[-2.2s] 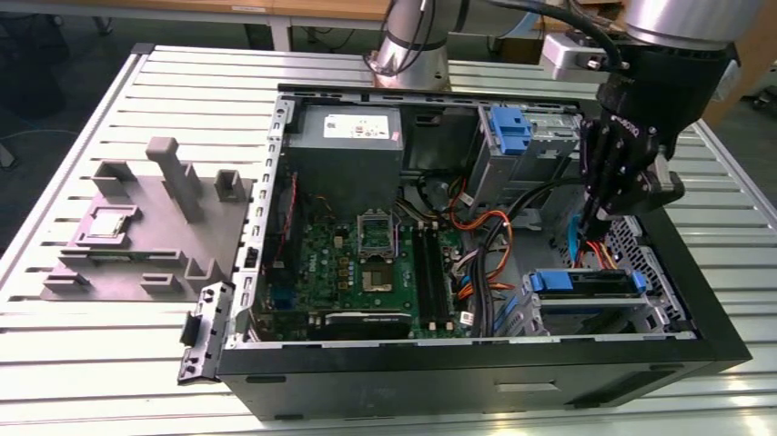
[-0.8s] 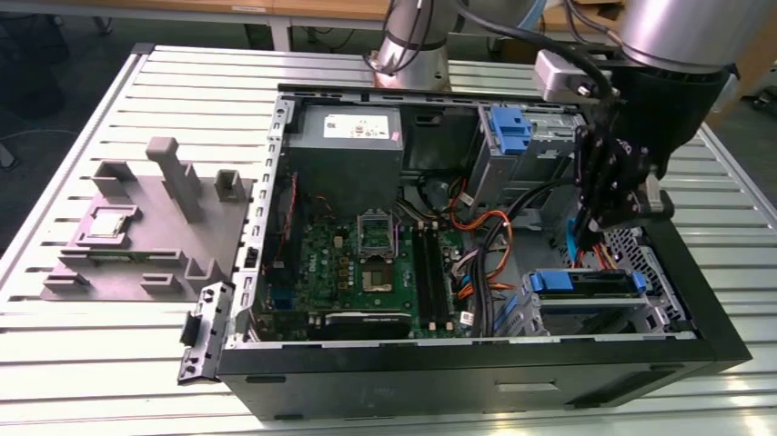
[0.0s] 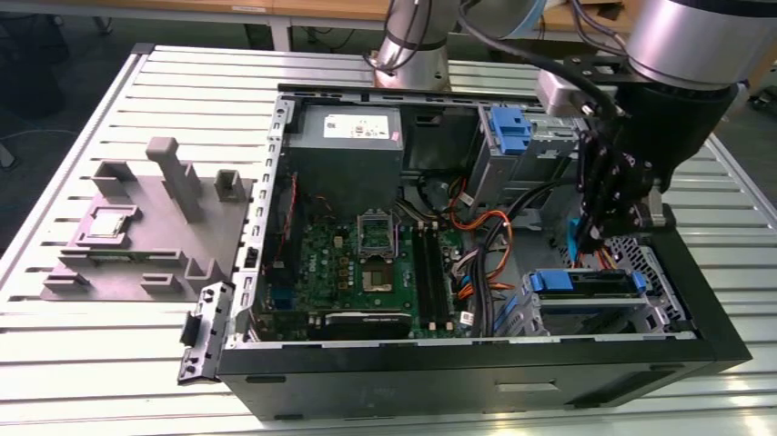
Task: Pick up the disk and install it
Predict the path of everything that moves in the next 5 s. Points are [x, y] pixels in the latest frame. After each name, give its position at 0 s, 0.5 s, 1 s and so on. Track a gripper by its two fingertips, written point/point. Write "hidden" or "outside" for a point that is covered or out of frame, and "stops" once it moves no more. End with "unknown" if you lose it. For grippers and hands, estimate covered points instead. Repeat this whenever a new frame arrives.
gripper: [588, 245]/[590, 249] [591, 250]/[593, 255] [591, 253]/[593, 258] [588, 251]/[591, 256] [589, 253]/[591, 258] [591, 258]/[593, 264] [593, 263]/[596, 269] [595, 266]/[597, 271] stops

